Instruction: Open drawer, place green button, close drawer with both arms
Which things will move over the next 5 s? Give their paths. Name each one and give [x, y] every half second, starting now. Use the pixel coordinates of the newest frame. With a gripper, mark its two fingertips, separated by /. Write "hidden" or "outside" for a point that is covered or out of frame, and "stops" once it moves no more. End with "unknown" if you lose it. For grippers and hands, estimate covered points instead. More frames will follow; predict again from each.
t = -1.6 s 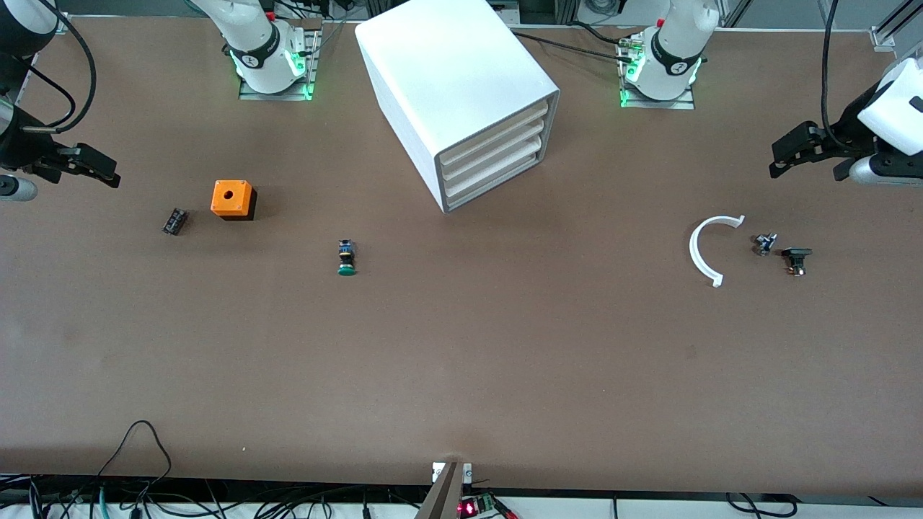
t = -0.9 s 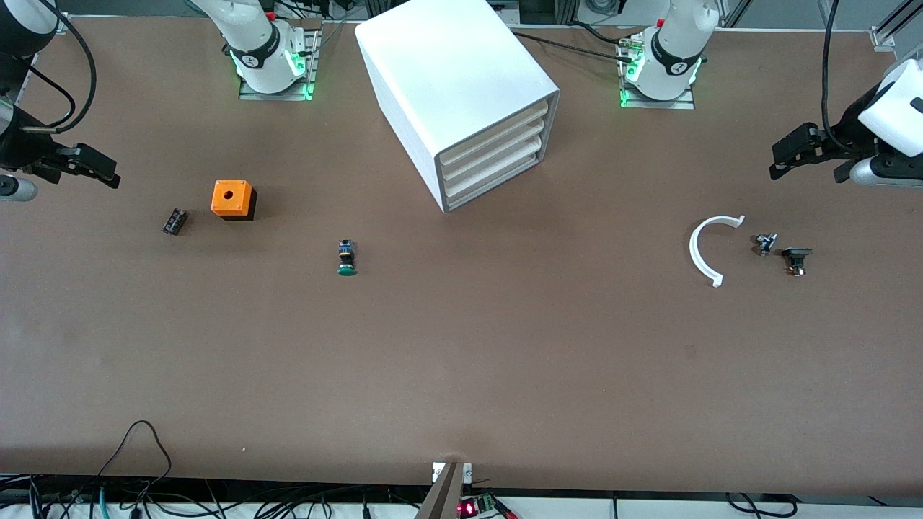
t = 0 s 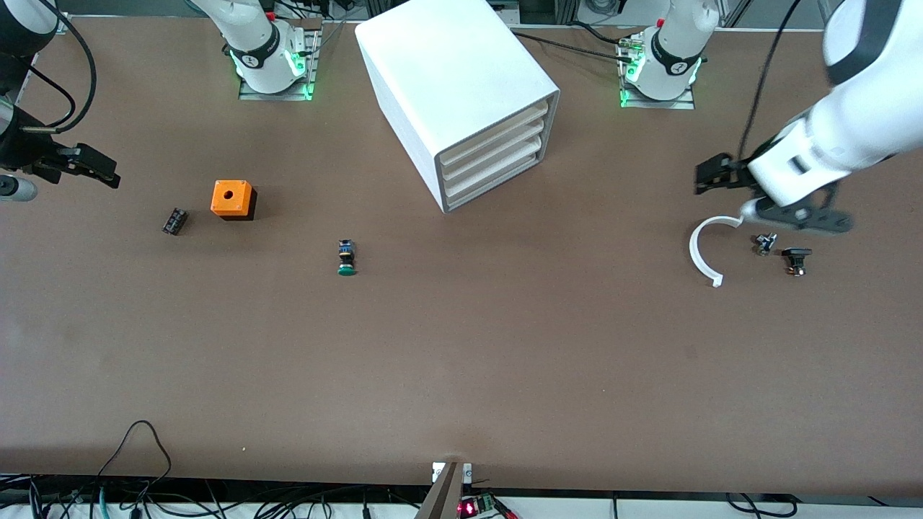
green push button: [346, 258] [346, 258] [346, 258] [346, 258] [346, 258] [346, 258] [346, 258] [346, 258] [346, 258] [343, 268] [339, 290]
white drawer: [461, 140] [461, 140] [461, 140] [461, 140] [474, 154] [502, 185] [515, 200] stops
robot's left gripper: [699, 189]/[751, 198] [599, 214]/[631, 220] [540, 188]/[559, 196] [511, 163]/[530, 172] [500, 155]/[514, 162] [533, 203]/[538, 205] [560, 240]/[572, 245] [682, 253]/[708, 269] [757, 178]/[808, 195] [740, 171]/[798, 176] [746, 176]/[803, 180]
robot's right gripper: [60, 179]/[115, 183] [66, 180]/[121, 184] [109, 201]/[160, 201] [193, 232]/[241, 230] [268, 258]/[311, 252] [317, 259]/[357, 257] [318, 256]/[356, 255] [324, 250]/[360, 249] [332, 251]/[360, 249] [336, 258]/[349, 257] [323, 287]/[338, 283]

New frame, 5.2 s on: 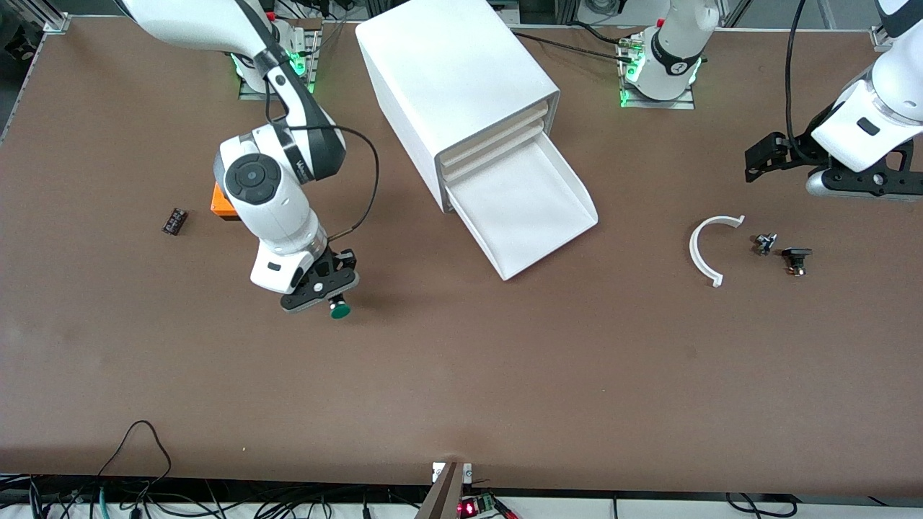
green push button: [337, 300] [420, 275] [490, 244] [514, 205] [514, 199] [513, 200] [512, 200] [512, 200] [512, 200] [505, 191] [495, 177]
white drawer: [516, 202] [516, 202] [516, 202] [516, 202] [516, 202] [516, 202] [516, 202] [516, 202] [516, 202] [507, 192] [485, 166]
robot's left gripper: [749, 177]/[807, 180] [749, 177]/[807, 179] [749, 176]/[806, 178] [749, 176]/[806, 178] [748, 176]/[806, 177] [747, 175]/[804, 177] [736, 186]/[791, 188] [646, 233]/[693, 229] [587, 271]/[625, 263] [546, 246]/[579, 235] [519, 208]/[553, 202]
robot's right gripper: [325, 295]/[339, 289] [412, 280]/[423, 268] [472, 255]/[476, 240] [501, 218]/[499, 205] [503, 213]/[500, 201] [503, 213]/[498, 201] [509, 213]/[508, 185] [486, 235]/[498, 198] [376, 284]/[414, 250] [256, 281]/[312, 267] [131, 241]/[187, 256]

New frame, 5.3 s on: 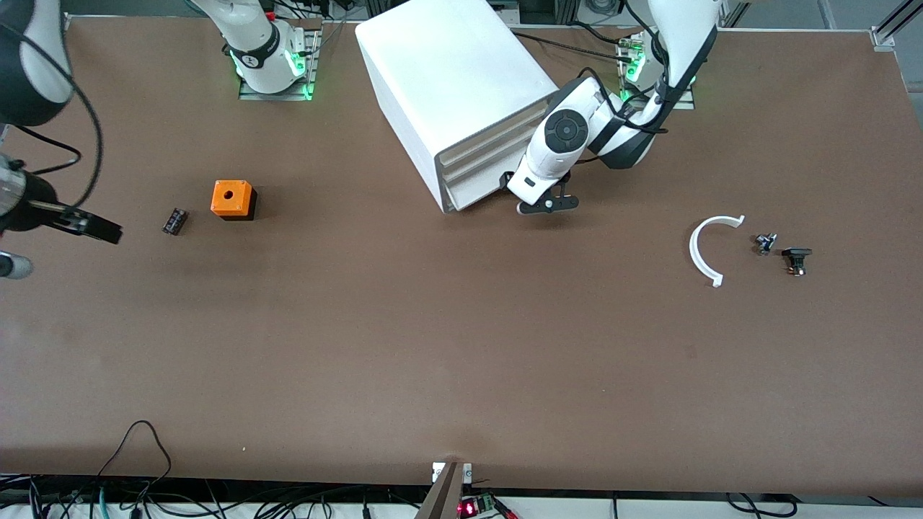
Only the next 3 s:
robot's left gripper: [512, 188]/[548, 184] [501, 173]/[538, 171] [577, 234]/[615, 221] [703, 185]/[756, 177] [788, 131]/[847, 127] [804, 152]/[863, 144] [815, 154]/[875, 145]
robot's right gripper: [60, 221]/[117, 238] [32, 207]/[85, 215] [46, 203]/[100, 209] [58, 182]/[110, 187] stops

